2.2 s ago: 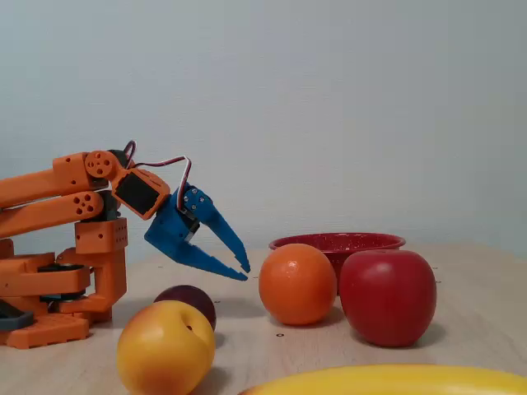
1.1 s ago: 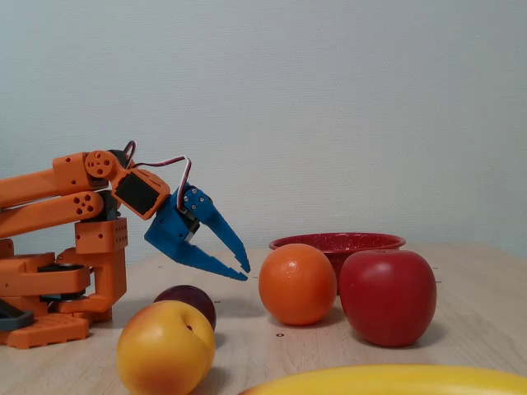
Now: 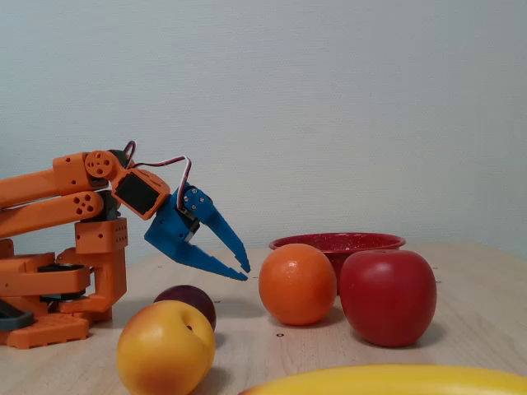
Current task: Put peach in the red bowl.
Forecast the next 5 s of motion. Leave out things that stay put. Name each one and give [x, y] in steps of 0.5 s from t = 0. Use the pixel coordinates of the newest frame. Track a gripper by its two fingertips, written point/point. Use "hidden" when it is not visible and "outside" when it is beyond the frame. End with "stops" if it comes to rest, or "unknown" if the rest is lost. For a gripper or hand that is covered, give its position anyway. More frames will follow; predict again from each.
gripper: [236, 312]/[236, 312] [236, 312]/[236, 312] [237, 306]/[237, 306] [226, 274]/[226, 274] [216, 216]/[216, 216] [216, 176]/[216, 176] [210, 184]/[210, 184] [163, 226]/[163, 226] [129, 252]/[175, 249] [72, 258]/[182, 255] [61, 281]/[174, 280]

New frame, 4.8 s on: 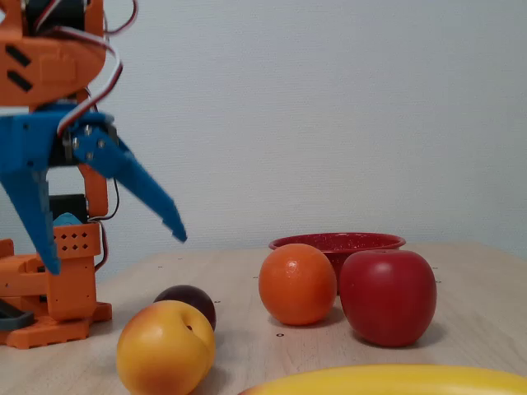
yellow peach: [166, 350] [166, 350] [166, 350] [166, 350] [166, 350] [166, 350] [166, 350] [164, 350] [158, 351] stops
gripper: [58, 264]/[173, 262] [60, 309]/[174, 308] [60, 329]/[177, 326] [71, 338]/[188, 336] [93, 350]/[210, 347] [104, 354]/[220, 350] [104, 370]/[219, 367] [106, 375]/[217, 372] [107, 382]/[214, 379] [108, 384]/[209, 381] [109, 386]/[205, 383]

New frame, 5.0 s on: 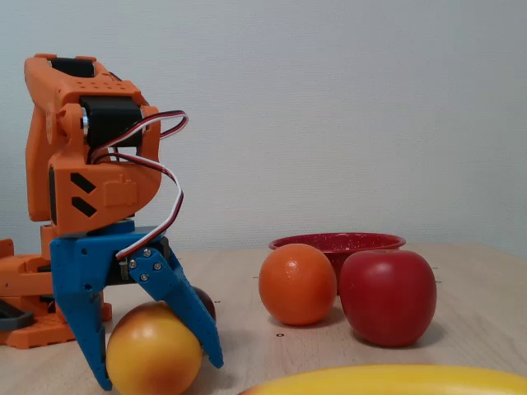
yellow peach: [154, 351] [154, 349] [159, 327] [205, 266] [285, 208] [337, 165] [335, 140] [330, 165] [339, 206] [340, 227] [336, 242]
gripper: [109, 386]/[205, 383] [109, 387]/[206, 381] [113, 364]/[212, 358] [145, 309]/[242, 303] [247, 252]/[331, 238] [319, 196]/[373, 176] [326, 158]/[359, 134] [318, 182]/[352, 162] [325, 234]/[357, 218] [331, 254]/[363, 239] [319, 262]/[352, 252]

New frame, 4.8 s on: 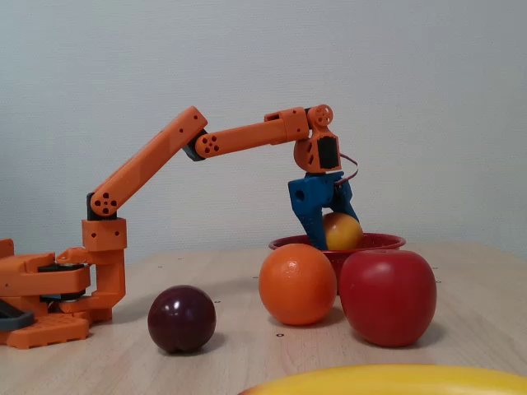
yellow peach: [338, 235] [332, 253] [330, 258] stops
gripper: [324, 258]/[356, 246] [313, 274]/[346, 266] [307, 276]/[339, 270] [311, 266]/[346, 259] [322, 252]/[355, 242] [331, 187]/[361, 167] [322, 180]/[351, 161] [279, 163]/[282, 161] [257, 151]/[257, 151] [193, 178]/[193, 178] [184, 206]/[184, 206]

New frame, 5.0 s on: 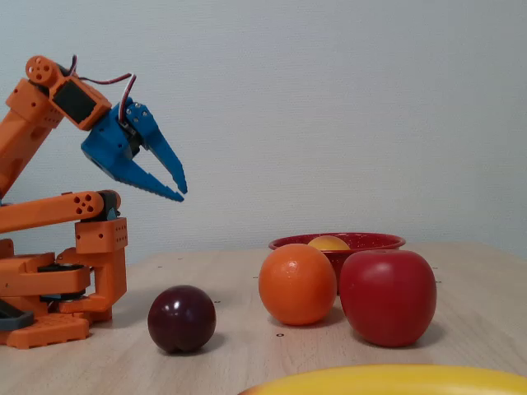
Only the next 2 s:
gripper: [184, 206]/[184, 206] [211, 237]/[211, 237] [215, 302]/[215, 302] [213, 323]/[213, 323] [216, 323]/[216, 323]

